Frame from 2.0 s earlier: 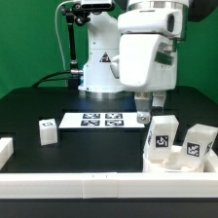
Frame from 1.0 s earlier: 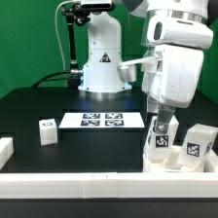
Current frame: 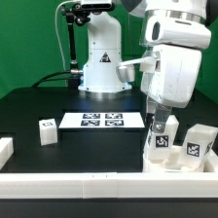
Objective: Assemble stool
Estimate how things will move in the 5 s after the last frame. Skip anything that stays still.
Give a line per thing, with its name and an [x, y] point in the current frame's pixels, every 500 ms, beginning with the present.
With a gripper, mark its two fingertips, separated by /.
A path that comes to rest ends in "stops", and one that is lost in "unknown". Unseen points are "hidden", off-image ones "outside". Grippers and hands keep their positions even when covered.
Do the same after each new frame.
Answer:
white stool leg with tags: [161, 140] [162, 141] [162, 141] [163, 143] [166, 144] [167, 144] [166, 144] [165, 142] [163, 141] [162, 142] [161, 142]
white stool leg with tags: [197, 146] [197, 145] [196, 144] [196, 144] [198, 145] [201, 145] [202, 145] stops
round white stool seat: [174, 163] [172, 164] [169, 164] [169, 165] [171, 165] [174, 165] [176, 164] stops
gripper: [157, 131]/[151, 125] [156, 129]/[152, 125] [155, 129]/[153, 125] [152, 129]/[161, 127] [155, 127]/[172, 128] [156, 127]/[176, 129] [154, 128]/[177, 130] [162, 128]/[181, 130] [165, 127]/[178, 130] [170, 128]/[174, 131] [173, 129]/[170, 132]

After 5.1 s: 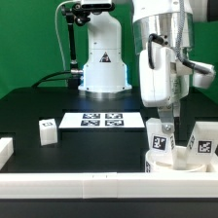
gripper: [174, 129]/[170, 132] [174, 123]/[173, 129] [167, 115]/[181, 117] [161, 116]/[195, 116] [169, 111]/[213, 111] [162, 113]/[204, 111] [160, 114]/[188, 109] [161, 118]/[179, 113] [157, 131]/[171, 123] [154, 135]/[166, 127] [156, 133]/[164, 129]

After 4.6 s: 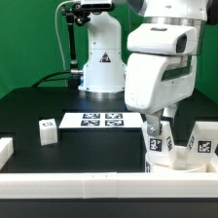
white stool leg with tags: [159, 143] [160, 143] [160, 143] [161, 142] [163, 143] [164, 143] [165, 145] [166, 145] stops
gripper: [156, 134]/[165, 128] [155, 133]/[164, 129] [153, 132]/[169, 130] [152, 130]/[173, 131] [154, 130]/[176, 133] [157, 129]/[177, 133] [159, 132]/[173, 136] [164, 132]/[169, 137] [169, 133]/[166, 138] [174, 132]/[164, 139] [172, 120]/[172, 127]

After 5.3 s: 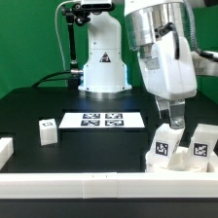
white stool leg with tags: [166, 146] [166, 146] [166, 146] [166, 146] [166, 146] [166, 146] [166, 146] [166, 145] [165, 145] [162, 145] [159, 146]
gripper: [167, 121]/[177, 127] [157, 122]/[192, 124] [152, 124]/[193, 124] [149, 127]/[191, 125] [147, 130]/[184, 124] [149, 128]/[176, 119] [153, 136]/[173, 126] [156, 135]/[168, 129] [153, 134]/[169, 130] [145, 134]/[166, 133] [145, 133]/[167, 134]

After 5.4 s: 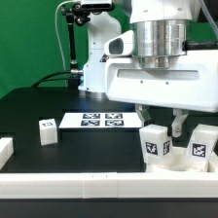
white stool leg with tags: [156, 146] [155, 145] [154, 145] [152, 143] stops
white stool leg with tags: [200, 147] [199, 148] [198, 149] [196, 149] stops
gripper: [152, 132]/[170, 135] [157, 131]/[167, 136] [158, 130]/[163, 136] [160, 129]/[159, 136] [161, 127]/[158, 137] [116, 108]/[115, 119] [117, 110]/[120, 122] [79, 112]/[93, 123] [72, 114]/[99, 124] [61, 118]/[99, 123] [37, 123]/[76, 122]

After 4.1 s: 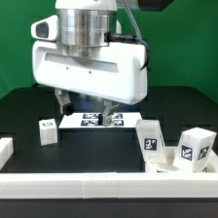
gripper: [69, 115]/[100, 124] [61, 119]/[99, 123] [30, 125]/[68, 122] [21, 125]/[59, 123] [24, 127]/[59, 125] [30, 129]/[64, 127] [29, 123]/[63, 122] [30, 125]/[63, 123] [24, 128]/[57, 127] [26, 131]/[58, 130] [30, 138]/[62, 137]

